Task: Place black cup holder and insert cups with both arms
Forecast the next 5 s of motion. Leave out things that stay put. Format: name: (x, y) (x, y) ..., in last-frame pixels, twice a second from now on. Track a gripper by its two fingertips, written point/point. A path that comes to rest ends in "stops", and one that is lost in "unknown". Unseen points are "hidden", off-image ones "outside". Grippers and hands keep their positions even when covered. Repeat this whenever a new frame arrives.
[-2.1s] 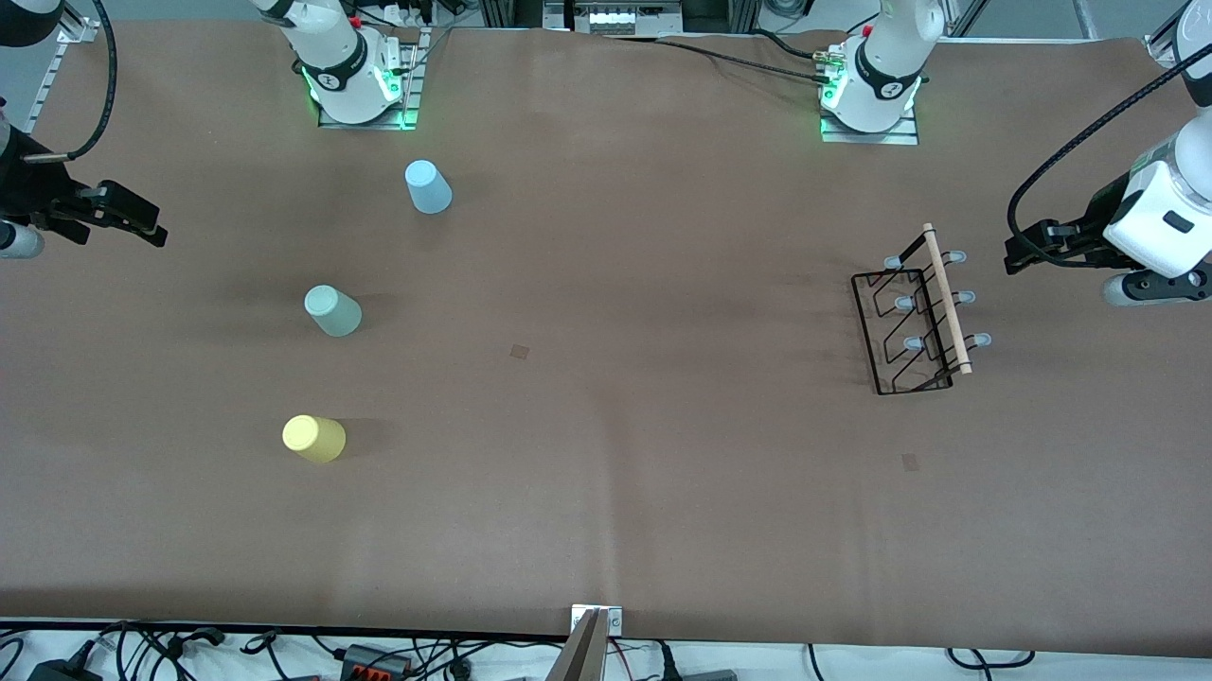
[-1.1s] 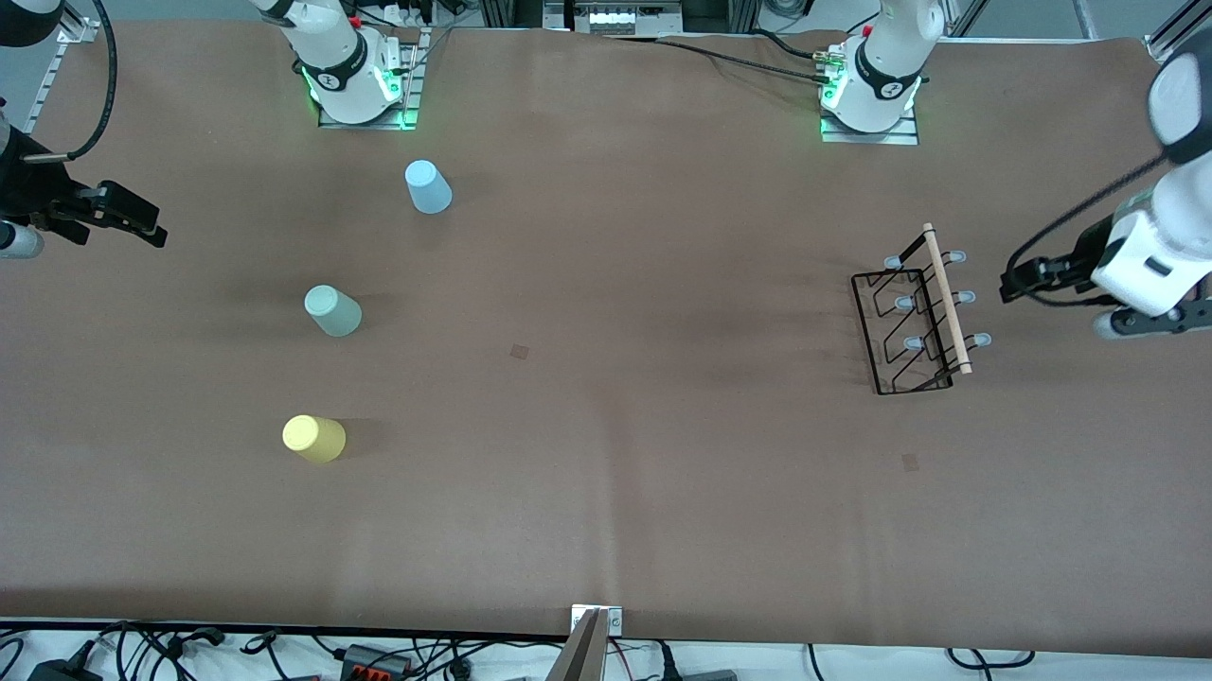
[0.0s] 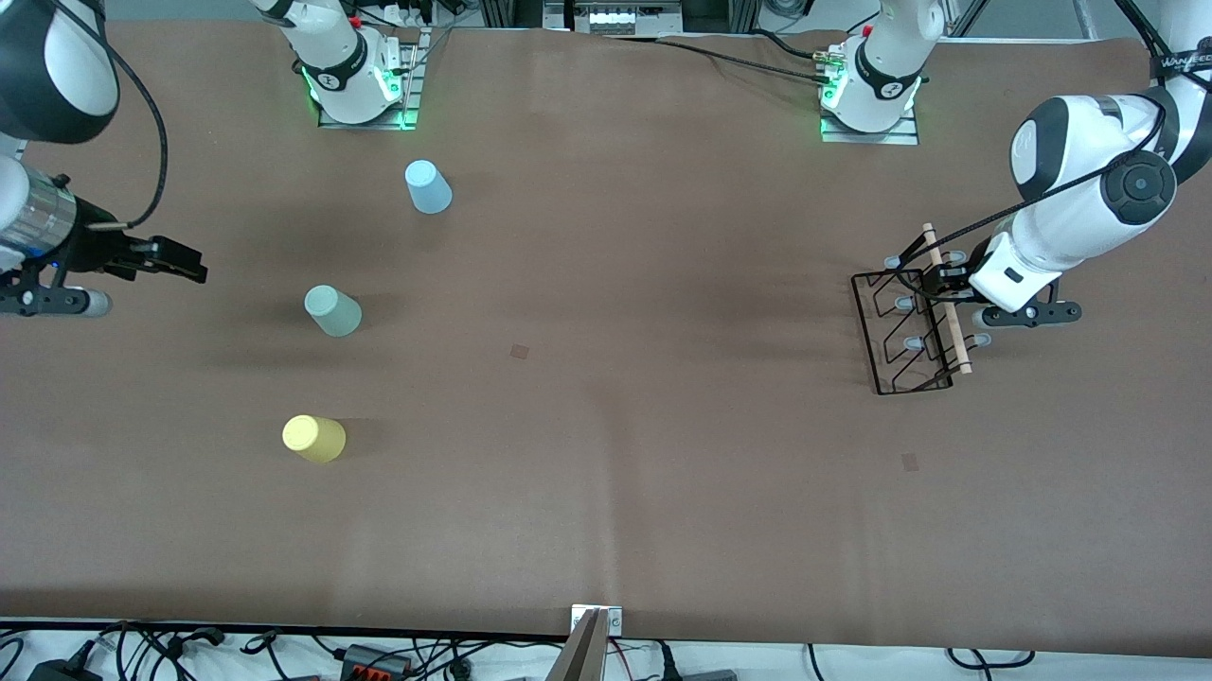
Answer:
black wire cup holder with wooden handle: (918, 318) (918, 318) (918, 318) (897, 312) (838, 296) (752, 285) (656, 276) (620, 286) (604, 290) stops
robot's left gripper: (931, 293)/(973, 290) (929, 291)/(963, 288) (936, 288)/(949, 288) (931, 283)/(940, 282) (869, 262)/(880, 262) (750, 241)/(760, 241) (660, 239)/(670, 239) (610, 249)/(619, 249) (591, 256)/(601, 256) (587, 258)/(596, 258) (587, 275)/(614, 272)
robot's right gripper: (135, 274)/(200, 276) (172, 281)/(233, 282) (217, 295)/(275, 295) (268, 295)/(320, 292) (294, 307)/(344, 303) (296, 303)/(345, 299) (301, 306)/(347, 302) (308, 305)/(343, 303) (297, 305)/(332, 303) (299, 305)/(338, 300) (323, 302)/(362, 297)

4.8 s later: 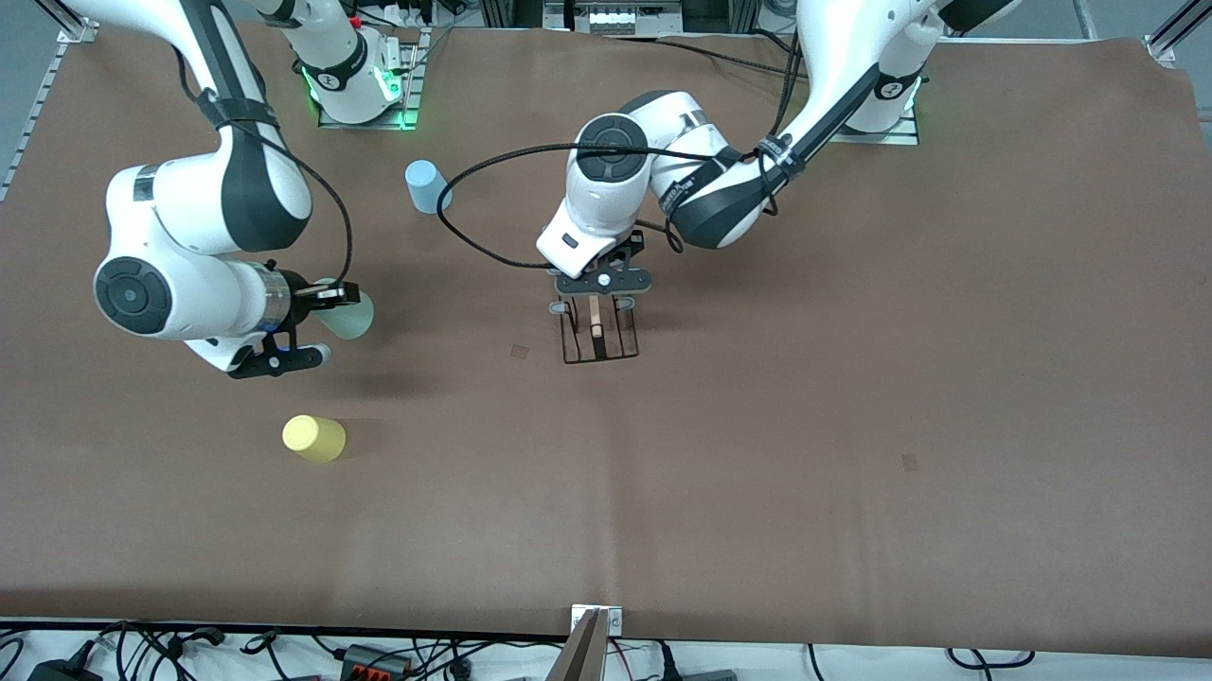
pale green cup: (343, 308) (375, 296) (446, 265) (518, 235) (546, 232) (551, 239) stops
robot's left gripper: (580, 263)/(602, 262) (629, 285)/(658, 281) (743, 294)/(777, 295) (877, 313)/(915, 314) (939, 291)/(981, 288) (942, 288)/(1015, 284) (986, 301)/(1059, 292) (1018, 294)/(1092, 282) (1004, 270)/(1076, 261) stops
robot's right gripper: (312, 304)/(350, 298) (347, 290)/(387, 287) (419, 255)/(459, 252) (490, 216)/(530, 213) (520, 218)/(559, 214) (526, 217)/(564, 213) (531, 230)/(567, 227) (522, 232)/(575, 230) (436, 281)/(493, 292) (315, 382)/(368, 398) (265, 424)/(320, 426)

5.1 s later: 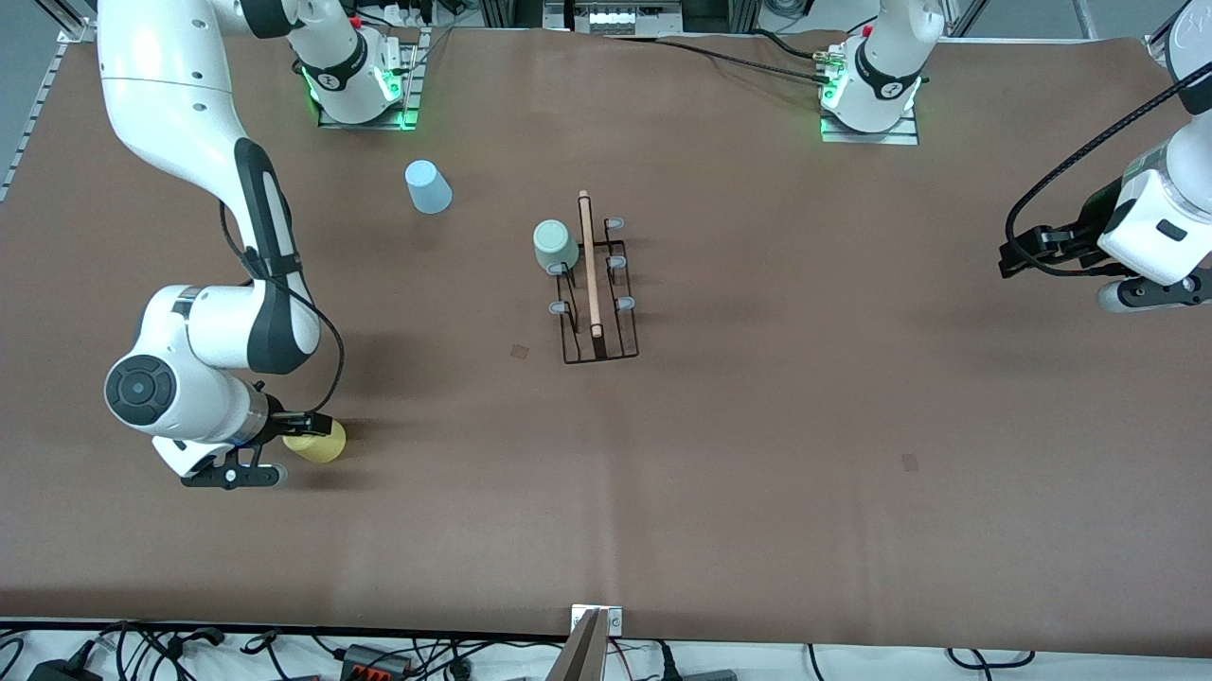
yellow cup: (314, 439) (314, 439) (325, 433) (343, 423) (410, 387) (502, 336) (555, 311) stops
robot's right gripper: (264, 430)/(319, 430) (269, 436)/(323, 431) (280, 440)/(317, 436) (289, 430)/(327, 424) (398, 399)/(437, 386) (482, 341)/(522, 330) (526, 314)/(565, 304) (538, 312)/(576, 303) (538, 319)/(575, 310) (525, 322)/(580, 310) (456, 342)/(518, 338)

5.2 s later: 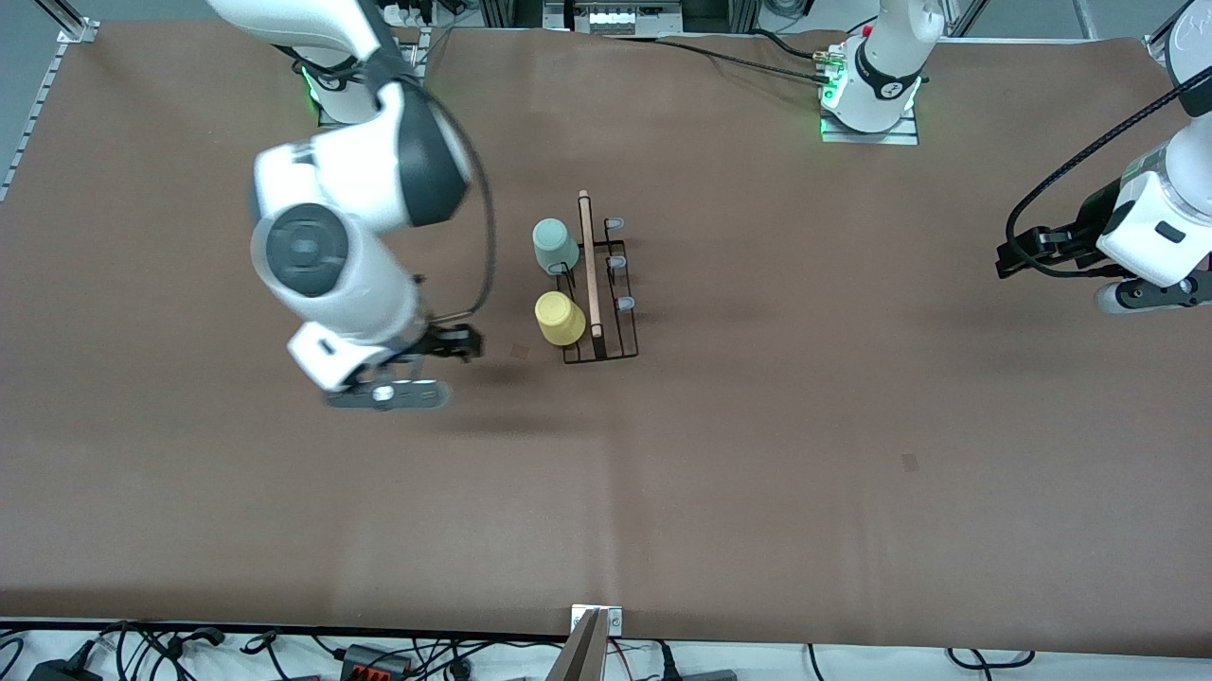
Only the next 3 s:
robot's right gripper: (397, 355)/(463, 356) (280, 370)/(347, 381) (145, 365)/(210, 381) (68, 327)/(138, 337) (80, 294)/(151, 300) (89, 256)/(160, 259) (93, 255)/(164, 257)

